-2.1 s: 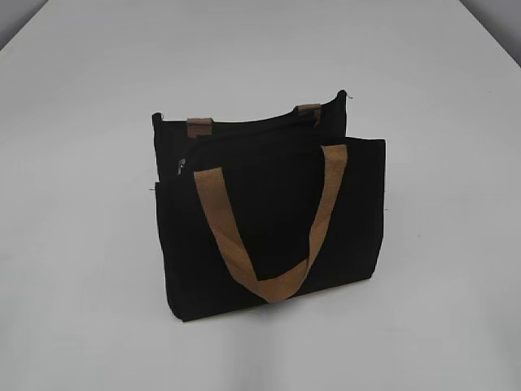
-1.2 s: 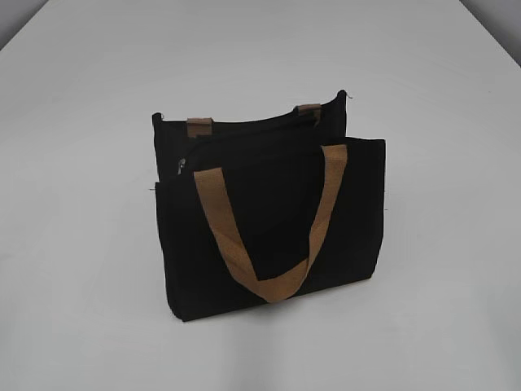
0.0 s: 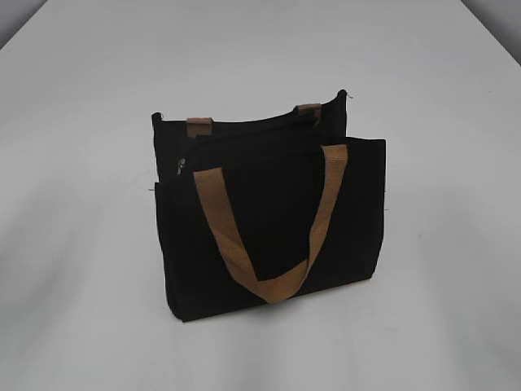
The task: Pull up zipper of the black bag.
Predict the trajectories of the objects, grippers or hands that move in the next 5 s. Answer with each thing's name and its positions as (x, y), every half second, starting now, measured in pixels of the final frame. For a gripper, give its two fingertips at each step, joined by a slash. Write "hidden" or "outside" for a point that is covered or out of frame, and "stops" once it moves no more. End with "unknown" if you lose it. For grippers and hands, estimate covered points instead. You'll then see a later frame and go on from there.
robot's left gripper: outside (86, 169)/(103, 170) (90, 203)/(107, 201) (7, 176)/(29, 175) (137, 214)/(146, 217) (54, 211)/(73, 210) (99, 222)/(119, 225) (143, 214)/(160, 218) (151, 220)/(182, 227) (175, 214)/(182, 216) (137, 194)/(138, 194)
robot's right gripper: outside (454, 148)/(485, 127) (372, 108)/(400, 90) (369, 111)/(397, 93) (368, 115)/(395, 98) (368, 127)/(395, 110) (368, 129)/(395, 111) (368, 129)/(395, 112) (368, 129)/(395, 112) (368, 129)/(394, 112) (275, 122)/(294, 89)

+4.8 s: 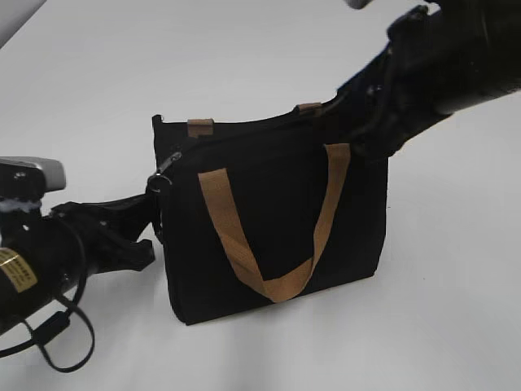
black tote bag with brown handles: (269, 208) (269, 208) (260, 209) (256, 212) (252, 214) (249, 215) stops
robot's left gripper: (156, 206)/(156, 206) (118, 169)/(118, 169) (102, 142)/(102, 142) (104, 125)/(105, 125) (106, 125)/(106, 126) (95, 133)/(96, 133) (83, 139)/(83, 139) (95, 124)/(96, 124) (96, 121)/(97, 121) (104, 121)/(105, 121) (92, 135)/(92, 135)
robot's right gripper: (326, 128)/(348, 102) (167, 176)/(181, 137) (153, 181)/(169, 146) (149, 174)/(167, 142) (180, 161)/(194, 143) (192, 155)/(192, 155) (227, 149)/(227, 149) (195, 146)/(204, 131) (183, 172)/(197, 148) (183, 158)/(185, 155) (203, 153)/(203, 153)

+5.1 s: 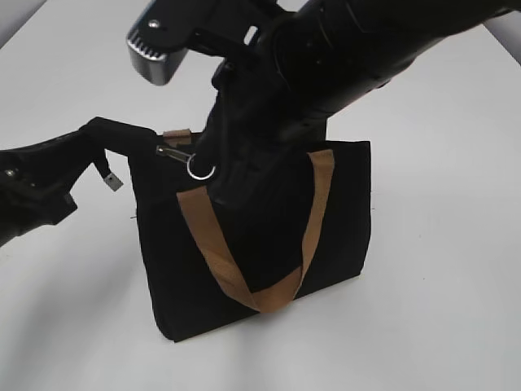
black tote bag with brown handles: (247, 215) (245, 214) (242, 215) (240, 216) (238, 218) (241, 216) (240, 215) (237, 218) (239, 221) (241, 223) (243, 222)
robot's left gripper: (88, 139)/(89, 139) (95, 129)/(95, 129) (102, 116)/(103, 116) (108, 118)/(109, 118) (113, 118)/(113, 118) (91, 128)/(92, 128) (73, 143)/(73, 143) (82, 136)/(83, 136) (126, 128)/(127, 128) stops
robot's right gripper: (209, 149)/(209, 149) (230, 139)/(230, 139) (183, 172)/(197, 154) (175, 180)/(194, 157) (180, 179)/(193, 163) (206, 160)/(217, 142) (296, 107)/(298, 105) (315, 106)/(315, 106) (225, 117)/(243, 94) (217, 138)/(234, 118) (239, 144)/(241, 141)

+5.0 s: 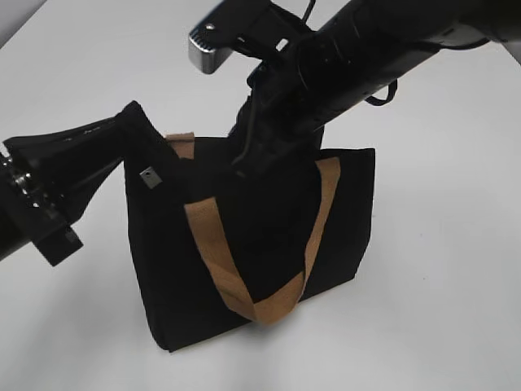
black tote bag with brown handles: (243, 222) (319, 204) (348, 199) (270, 222) (279, 213) (270, 216) (258, 225) (255, 228) stops
robot's left gripper: (125, 130)/(126, 130) (97, 150)/(97, 150) (88, 145)/(89, 145) (119, 134)/(140, 141) (150, 170)/(176, 190) (177, 201)/(191, 214) (166, 174)/(167, 174) (160, 157)/(160, 157) (160, 152)/(160, 153) stops
robot's right gripper: (239, 144)/(241, 141) (317, 113)/(317, 112) (344, 106)/(345, 106) (278, 104)/(278, 104) (272, 104)/(272, 104) (257, 106)/(257, 106) (246, 104)/(262, 80) (247, 130)/(256, 114) (250, 162)/(257, 148) (265, 161)/(265, 161) (300, 149)/(300, 149)

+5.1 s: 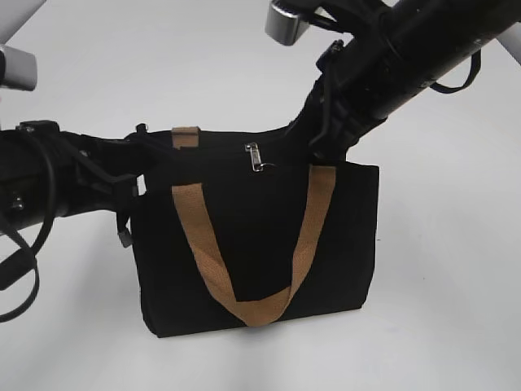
black tote bag with brown handles: (253, 226) (251, 226) (247, 226) (245, 226) (244, 226) (243, 227) (241, 230) (243, 229) (240, 231) (238, 232) (256, 229)
robot's left gripper: (156, 153)/(157, 153) (155, 135)/(155, 135) (156, 129)/(156, 129) (156, 124)/(157, 124) (161, 120)/(161, 120) (162, 133)/(162, 133) (161, 140)/(161, 140) (160, 127)/(160, 127) stops
robot's right gripper: (289, 147)/(289, 147) (258, 155)/(269, 140) (251, 150)/(260, 136) (248, 160)/(259, 144) (265, 155)/(271, 146) (286, 150)/(286, 150) (307, 134)/(307, 134) (269, 152)/(277, 135) (269, 172)/(275, 153) (267, 190)/(272, 167) (257, 204)/(258, 199)

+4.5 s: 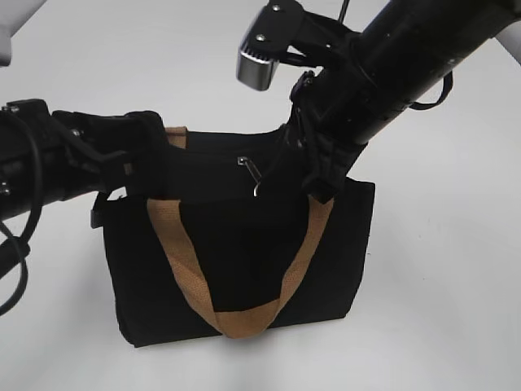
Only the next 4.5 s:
black tote bag with brown handles: (238, 232) (256, 229) (275, 226) (284, 226) (280, 231) stops
robot's left gripper: (159, 127)/(160, 127) (159, 130)/(159, 130) (139, 145)/(139, 145) (116, 136)/(116, 136) (94, 155)/(104, 156) outside/(12, 186) outside stops
robot's right gripper: (267, 190)/(272, 168) (260, 202)/(261, 198) (337, 152)/(337, 152) (414, 138)/(414, 138) (467, 158)/(490, 144) (500, 173)/outside outside outside stops

